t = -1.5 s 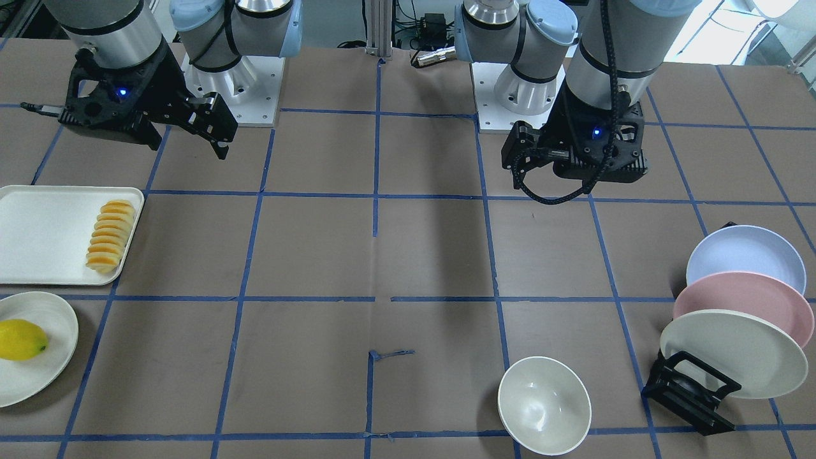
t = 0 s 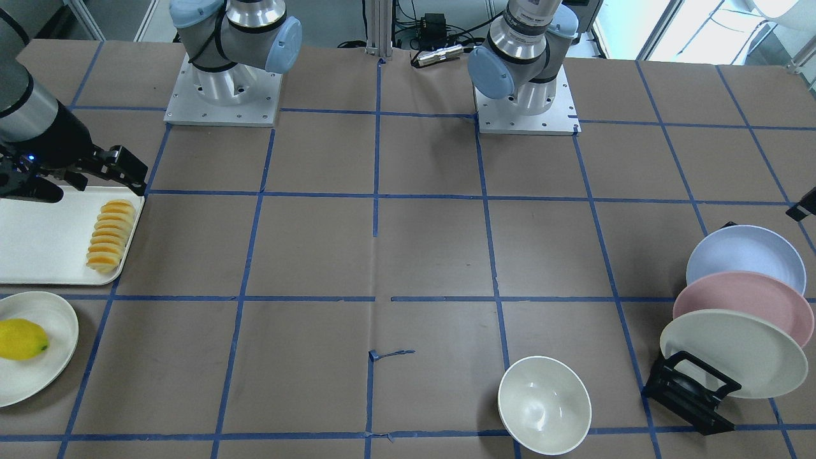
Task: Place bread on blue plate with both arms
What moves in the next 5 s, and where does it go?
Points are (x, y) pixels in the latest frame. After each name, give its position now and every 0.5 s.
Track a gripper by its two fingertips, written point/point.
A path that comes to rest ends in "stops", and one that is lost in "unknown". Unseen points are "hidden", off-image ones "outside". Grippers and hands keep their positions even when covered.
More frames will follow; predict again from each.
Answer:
ridged yellow bread loaf: (110, 236) (110, 236) (110, 236) (110, 236) (107, 235) (92, 232) (76, 228) (96, 226) (162, 227) (239, 246) (315, 265)
blue plate: (746, 264) (746, 264) (747, 264) (749, 264) (744, 258) (712, 222) (679, 186) (604, 174) (475, 194) (440, 240) (406, 287)
robot's left gripper: outside/(792, 216) outside/(798, 238) (802, 217)/(780, 251) (789, 223)/(770, 251) (779, 238)/(778, 238) (788, 226)/(788, 226) (752, 167)/(752, 167) (652, 140)/(652, 140) (522, 180)/(522, 180) (449, 262)/(449, 262) (444, 289)/(444, 289)
robot's right gripper: (144, 189)/(89, 184) (114, 212)/(61, 208) (117, 235)/(69, 233) (122, 241)/(76, 240) (127, 243)/(86, 242) (112, 241)/(98, 241) (83, 235)/(74, 235) (82, 233)/(75, 233) (165, 234)/(158, 233) (241, 233)/(235, 233) (318, 264)/(311, 263)

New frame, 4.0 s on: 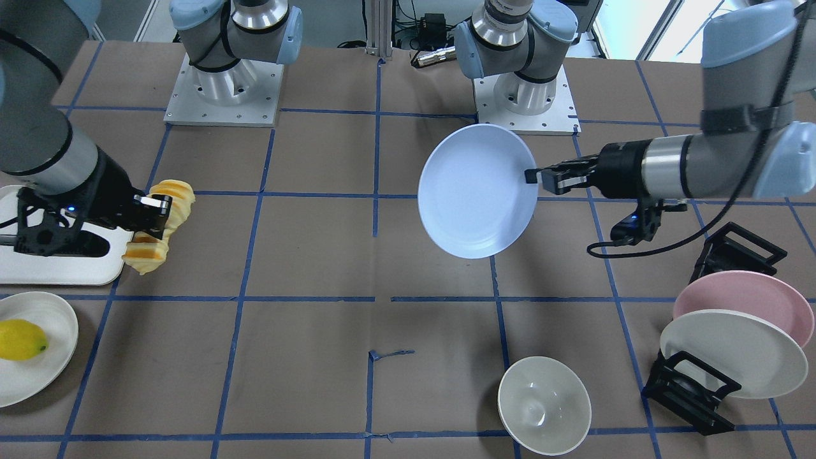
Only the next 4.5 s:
ridged yellow bread loaf: (158, 226) (235, 245) (311, 264) (356, 279) (374, 292) (383, 301) (375, 304) (368, 308) stops
blue plate: (477, 191) (442, 238) (408, 284) (391, 306) stops
robot's left gripper: (528, 176)/(528, 176) (448, 259)/(448, 259) (445, 289)/(445, 289) (431, 291)/(431, 291) (459, 302)/(433, 308) (487, 277)/(442, 287) (508, 197)/(457, 204) (572, 163)/(511, 161) (561, 158)/(503, 153) (571, 153)/(513, 152)
robot's right gripper: (159, 234)/(153, 234) (237, 232)/(230, 232) (315, 261)/(309, 261) (362, 284)/(356, 284) (380, 297)/(374, 297) (393, 302)/(367, 301) (401, 293)/(351, 291) (321, 263)/(264, 261) (224, 205)/(161, 199) (214, 174)/(150, 166)

